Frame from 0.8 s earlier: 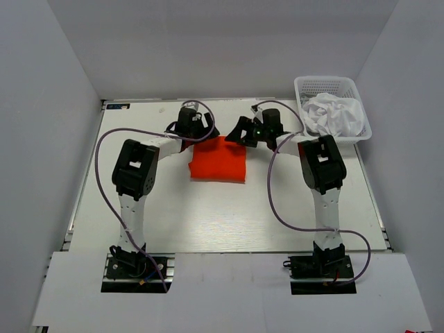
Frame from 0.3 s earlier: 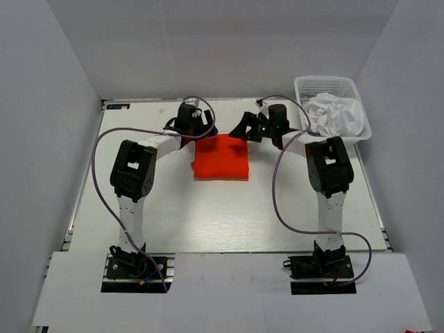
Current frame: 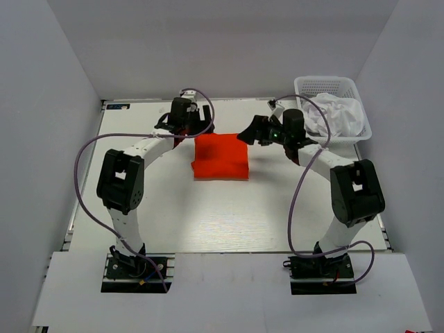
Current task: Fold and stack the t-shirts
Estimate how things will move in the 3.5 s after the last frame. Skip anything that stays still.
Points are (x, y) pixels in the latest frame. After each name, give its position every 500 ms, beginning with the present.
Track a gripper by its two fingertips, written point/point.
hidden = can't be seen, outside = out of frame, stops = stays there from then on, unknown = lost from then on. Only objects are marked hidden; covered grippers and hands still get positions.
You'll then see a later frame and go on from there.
folded red t-shirt: (221, 157) (221, 157) (211, 153) (182, 142) (144, 129) (126, 125) stops
robot's left gripper: (195, 128)/(214, 127) (194, 157)/(206, 157) (203, 154)/(203, 154) (156, 129)/(156, 129) (122, 125)/(122, 125) (97, 113)/(116, 113) (121, 121)/(142, 115) (177, 170)/(197, 168)
robot's right gripper: (238, 136)/(251, 136) (242, 151)/(255, 152) (244, 148)/(258, 147) (248, 144)/(263, 143) (249, 135)/(264, 132) (253, 138)/(270, 137) (262, 144)/(281, 143) (273, 173)/(291, 174)

